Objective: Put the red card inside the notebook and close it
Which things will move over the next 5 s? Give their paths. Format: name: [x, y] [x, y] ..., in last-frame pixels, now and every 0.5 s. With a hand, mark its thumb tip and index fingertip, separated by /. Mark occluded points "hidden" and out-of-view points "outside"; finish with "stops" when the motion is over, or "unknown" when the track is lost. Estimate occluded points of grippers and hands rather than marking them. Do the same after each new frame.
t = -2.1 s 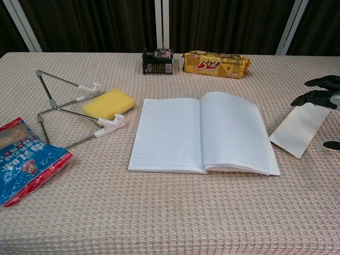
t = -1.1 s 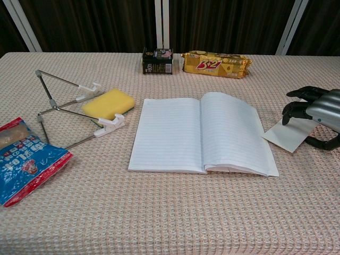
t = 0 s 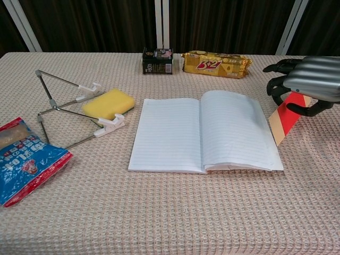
red card with tan ends: [290, 114] [283, 118] [282, 118] [286, 109] [310, 76] [210, 96] [176, 125] [179, 133] [177, 132] [171, 136] [170, 135]
five-fingered robot hand: [287, 106]/[280, 105] [300, 120]/[265, 92] [296, 129]/[263, 108] [297, 120]/[269, 105] [320, 89]/[287, 72] [226, 101]/[190, 92] [193, 127]/[156, 123] [194, 134]/[160, 131] [192, 133]/[159, 131] [188, 131]/[151, 127] [180, 116]/[148, 112]

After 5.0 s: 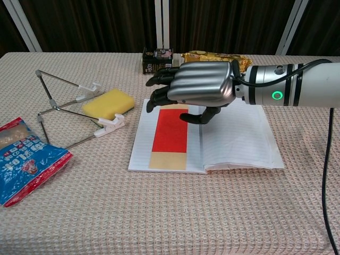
red card with tan ends: [170, 135] [170, 135] [171, 135] [184, 134] [186, 133] [187, 133] [191, 133] stops
lined notebook: [203, 134] [203, 134] [203, 134] [203, 134] [203, 134] [205, 134] [210, 132] [210, 132] [210, 132] [208, 128] [191, 129]
five-fingered robot hand: [180, 116]/[148, 112] [173, 114]/[155, 121] [169, 119]/[156, 129] [185, 120]/[173, 130] [189, 117]/[175, 127] [187, 123]/[171, 131] [205, 113]/[186, 117] [258, 90]/[238, 86] [287, 107]/[270, 106] [274, 106]/[258, 99] [234, 119]/[217, 109]

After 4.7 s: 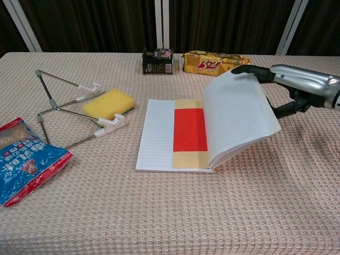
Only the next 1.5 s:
lined notebook: [206, 125] [181, 132] [175, 129] [174, 132]
five-fingered robot hand: [266, 98]/[250, 88] [213, 132]/[196, 124] [202, 132]/[181, 98] [229, 113]/[207, 64]

